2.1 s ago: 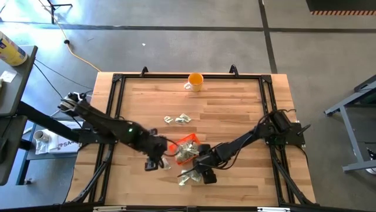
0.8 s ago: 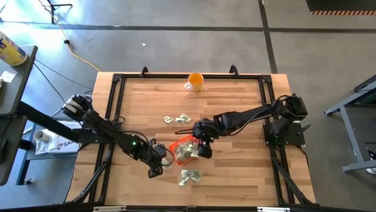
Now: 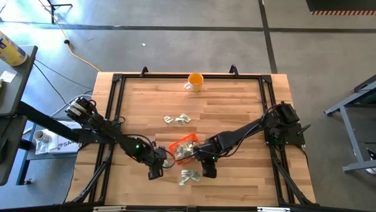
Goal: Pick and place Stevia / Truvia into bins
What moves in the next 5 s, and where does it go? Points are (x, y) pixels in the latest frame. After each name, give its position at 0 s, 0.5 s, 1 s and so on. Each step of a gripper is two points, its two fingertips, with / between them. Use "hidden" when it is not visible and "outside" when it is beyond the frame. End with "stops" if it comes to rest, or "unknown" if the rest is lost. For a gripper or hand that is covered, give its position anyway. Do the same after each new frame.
robot's right gripper: (205, 168)/(205, 163) (192, 156)/(193, 155) (189, 145)/(189, 144) (190, 148)/(190, 146) (187, 148)/(187, 147) (182, 150)/(181, 148) (181, 144)/(181, 142) (188, 141)/(187, 140) (181, 136)/(181, 135) (182, 138)/(182, 136) (198, 149)/(198, 146)

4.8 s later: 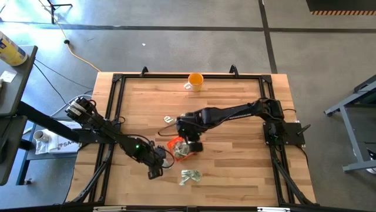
sweetener packet: (166, 164) hidden hidden (171, 152) (178, 147) (183, 144) stops
robot's left gripper: (159, 161)/(160, 166) (164, 159)/(162, 168) (168, 161)/(165, 169) (153, 169)/(153, 170) (180, 136)/(181, 138) (169, 122)/(173, 129) (167, 113)/(166, 121) (169, 111)/(168, 118) (171, 119)/(168, 128) (167, 122)/(167, 122) (183, 145)/(183, 147)
robot's right gripper: (188, 139)/(188, 137) (211, 156)/(209, 148) (219, 161)/(220, 150) (219, 156)/(221, 145) (220, 154)/(222, 144) (214, 138)/(217, 129) (213, 126)/(216, 117) (212, 114)/(217, 106) (211, 112)/(217, 105) (213, 114)/(219, 107) (212, 119)/(216, 111)

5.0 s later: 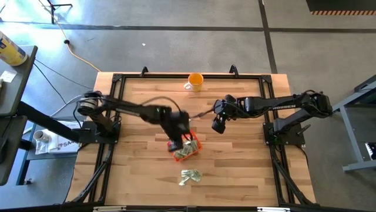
sweetener packet: hidden (186, 118) hidden hidden hidden hidden (189, 140) stops
sweetener packet: hidden (180, 121) (180, 121) (180, 121) (180, 121) (180, 121) (180, 121) (180, 121) hidden (183, 132) (186, 144)
robot's left gripper: (183, 145)/(183, 147) (168, 134)/(172, 144) (152, 129)/(157, 136) (157, 125)/(162, 131) (165, 125)/(169, 131) (166, 119)/(171, 124) (171, 112)/(175, 118) (176, 115)/(179, 124) (178, 120)/(178, 121) (181, 141)/(181, 141) (177, 151)/(180, 160)
robot's right gripper: (212, 119)/(216, 111) (197, 116)/(201, 108) (189, 124)/(190, 115) (186, 117)/(186, 113) (185, 116)/(185, 115) (188, 144)/(188, 141) (198, 129)/(199, 116) (209, 116)/(214, 103) (214, 115)/(219, 103) (217, 133)/(222, 123) (211, 154)/(209, 142)

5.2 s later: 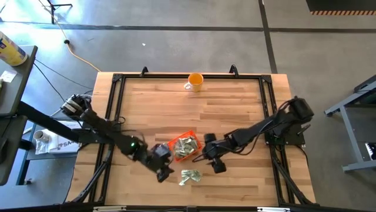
sweetener packet: (196, 176) (196, 176) hidden (202, 180) hidden hidden hidden (192, 147) (188, 146) stops
robot's left gripper: (172, 162)/(175, 171) (158, 171)/(160, 178) (152, 178)/(153, 184) (153, 177)/(154, 182) (154, 175)/(156, 181) (154, 176)/(156, 181) (154, 175)/(155, 180) (156, 171)/(158, 176) (177, 167)/(177, 174) (182, 165)/(185, 173) (175, 163)/(176, 166)
robot's right gripper: (207, 164)/(203, 152) (196, 181)/(193, 169) (194, 178)/(195, 170) (203, 171)/(203, 171) (206, 185)/(203, 175) (204, 187)/(198, 176) (204, 168)/(203, 168) (185, 147)/(186, 142) (205, 151)/(208, 136) (209, 153)/(216, 140) (209, 152)/(217, 139)

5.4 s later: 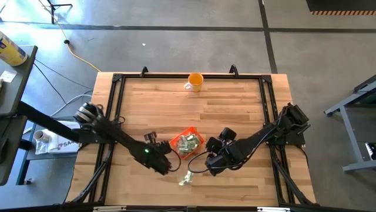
sweetener packet: hidden (193, 138) (190, 135) (187, 130) stops
sweetener packet: (189, 176) (189, 176) (189, 176) (185, 174) (183, 173) hidden hidden hidden hidden hidden (185, 125)
robot's left gripper: (159, 149)/(159, 149) (186, 134)/(187, 138) (167, 157)/(170, 166) (146, 170)/(149, 177) (144, 167)/(147, 173) (144, 166)/(147, 171) (146, 170)/(149, 175) (146, 169)/(149, 174) (152, 165)/(155, 171) (180, 176)/(179, 185) (182, 172)/(180, 180)
robot's right gripper: (210, 149)/(217, 137) (207, 164)/(212, 150) (191, 179)/(190, 164) (192, 181)/(189, 171) (176, 164)/(176, 164) (185, 175)/(180, 168) (189, 167)/(186, 161) (197, 170)/(197, 170) (188, 134)/(190, 128) (211, 158)/(214, 145) (218, 172)/(225, 160)

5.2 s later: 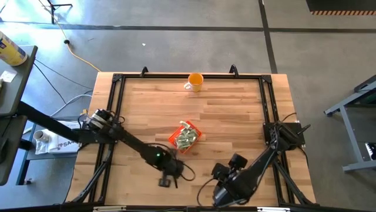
robot's left gripper: (174, 172)/(174, 173) (181, 131)/(181, 133) (168, 140)/(172, 150) (143, 136)/(149, 140) (143, 139)/(149, 141) (142, 138)/(147, 141) (155, 123)/(159, 128) (175, 114)/(174, 121) (155, 115)/(154, 120) (153, 124)/(153, 129) (147, 117)/(145, 122)
robot's right gripper: (223, 176)/(230, 164) (222, 171)/(227, 159) (230, 148)/(234, 137) (200, 114)/(208, 108) (186, 118)/(189, 113) (187, 121)/(190, 117) (228, 101)/(230, 95) (233, 118)/(231, 112) (245, 120)/(242, 116) (236, 127)/(235, 124) (237, 125)/(235, 121)

